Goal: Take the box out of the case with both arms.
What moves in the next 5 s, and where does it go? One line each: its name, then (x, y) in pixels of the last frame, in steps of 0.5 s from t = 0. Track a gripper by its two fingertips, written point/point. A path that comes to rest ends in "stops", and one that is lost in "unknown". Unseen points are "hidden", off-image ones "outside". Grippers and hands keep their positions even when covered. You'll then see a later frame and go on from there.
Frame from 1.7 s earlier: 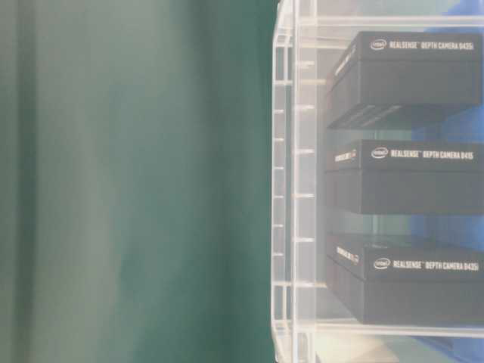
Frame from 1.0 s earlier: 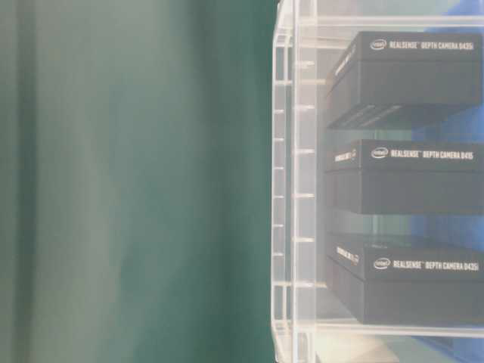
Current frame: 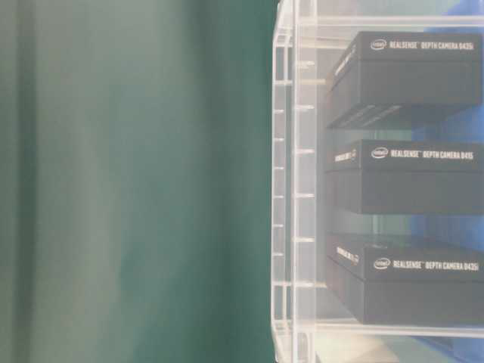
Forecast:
right gripper: outside (223, 0)/(227, 0) (224, 98)/(232, 24) (238, 108)/(245, 35) (249, 122)/(256, 48) (256, 130)/(262, 55) stops
left gripper: outside (189, 361)/(185, 361) (211, 326)/(209, 361) (226, 289)/(226, 361) (238, 269)/(239, 343) (248, 255)/(250, 329) (254, 248)/(256, 322) (254, 246)/(257, 320) (254, 243)/(258, 317) (254, 241)/(258, 315) (253, 239)/(258, 312)

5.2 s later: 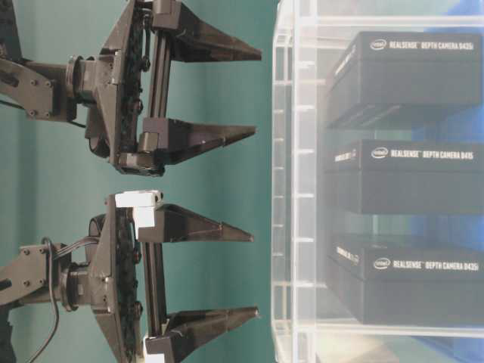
black RealSense D435i box: (405, 79) (406, 80) (408, 82) (409, 83) (409, 85) (409, 87) (409, 88) (393, 87) (290, 84) (209, 89) (167, 90)
black RealSense D435i box: (408, 278) (409, 279) (409, 279) (409, 279) (409, 282) (409, 284) (409, 284) (383, 270) (292, 267) (195, 260) (138, 258)
right gripper: (256, 130)/(262, 55) (285, 129)/(290, 55) (323, 127)/(327, 55) (360, 126)/(363, 54) (361, 127)/(366, 58) (362, 127)/(368, 61) (362, 128)/(368, 62) (346, 127)/(351, 62) (256, 126)/(261, 61) (178, 130)/(184, 66) (135, 130)/(143, 65)
left gripper: (253, 238)/(258, 312) (283, 239)/(288, 311) (316, 238)/(322, 310) (349, 237)/(356, 309) (350, 242)/(357, 309) (351, 246)/(357, 309) (351, 244)/(357, 308) (321, 228)/(328, 294) (242, 225)/(250, 292) (156, 221)/(164, 289) (105, 219)/(112, 288)

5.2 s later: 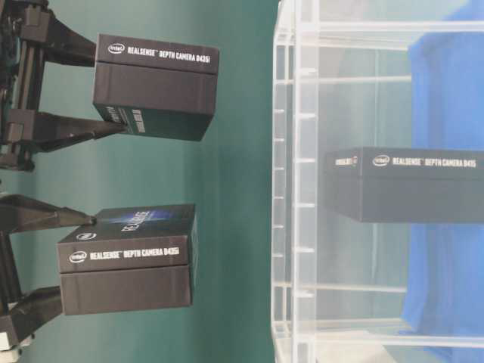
black RealSense D435i box: (157, 87) (157, 87) (156, 87) (156, 87) (155, 87) (152, 83) (140, 61) (110, 44) (87, 23) (79, 7) (76, 1)
black RealSense D435i box: (127, 259) (128, 262) (128, 262) (128, 262) (127, 262) (126, 265) (121, 283) (102, 308) (84, 323) (76, 335) (76, 343)
right gripper: (126, 128)/(133, 62) (126, 128)/(133, 62) (125, 128)/(132, 62) (125, 128)/(132, 62) (124, 130)/(131, 62) (121, 128)/(128, 58) (106, 110)/(112, 35) (72, 92)/(79, 12) (43, 71)/(51, 0) (34, 56)/(41, 0) (28, 37)/(35, 0)
left gripper: (96, 220)/(103, 288) (97, 223)/(104, 291) (97, 223)/(104, 291) (97, 223)/(103, 291) (96, 222)/(102, 291) (94, 223)/(99, 294) (83, 232)/(85, 312) (47, 249)/(49, 345) (15, 260)/(17, 361) (5, 271)/(8, 361) (7, 281)/(10, 361)

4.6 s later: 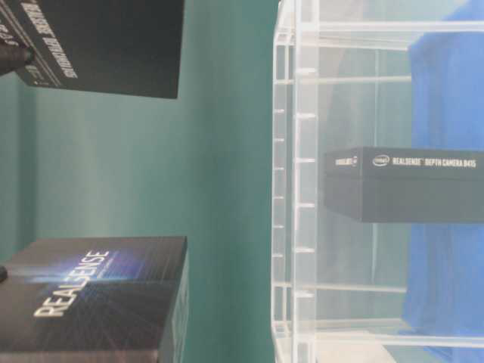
black RealSense D435i box: (79, 6) (76, 0) (72, 0) (111, 1) (150, 3) (189, 4) (380, 25) (441, 47) (451, 55) (459, 60) (468, 56)
black RealSense D435i box: (76, 339) (76, 344) (72, 355) (112, 352) (152, 348) (193, 344) (399, 359) (456, 358) (470, 349) (476, 336) (474, 329)
right gripper: (34, 55)/(42, 0) (26, 33)/(34, 0) (15, 19)/(23, 0) (53, 23)/(60, 0) (91, 27)/(97, 0) (129, 32)/(135, 0) (331, 50)/(337, 0) (452, 64)/(457, 0) (480, 75)/(482, 0) (479, 74)/(482, 0) (472, 60)/(481, 0)
left gripper: (7, 273)/(9, 361) (8, 282)/(10, 361) outside outside outside (117, 281)/(121, 361) (347, 341)/(350, 361) (465, 354)/(468, 361) (482, 343)/(482, 361) (478, 320)/(482, 361) (466, 304)/(482, 361)

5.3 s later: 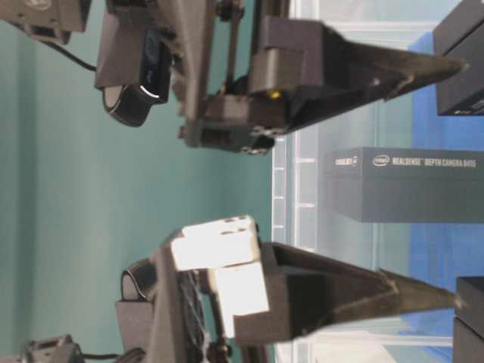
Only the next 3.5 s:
right gripper: (466, 66)/(476, 0) (334, 77)/(344, 0) (170, 65)/(180, 0) (76, 54)/(85, 0) (74, 52)/(83, 0) (73, 49)/(82, 0) outside outside
left gripper: (461, 302)/(480, 361) (280, 270)/(299, 361) (41, 272)/(57, 361) outside outside (7, 301)/(19, 361) outside outside

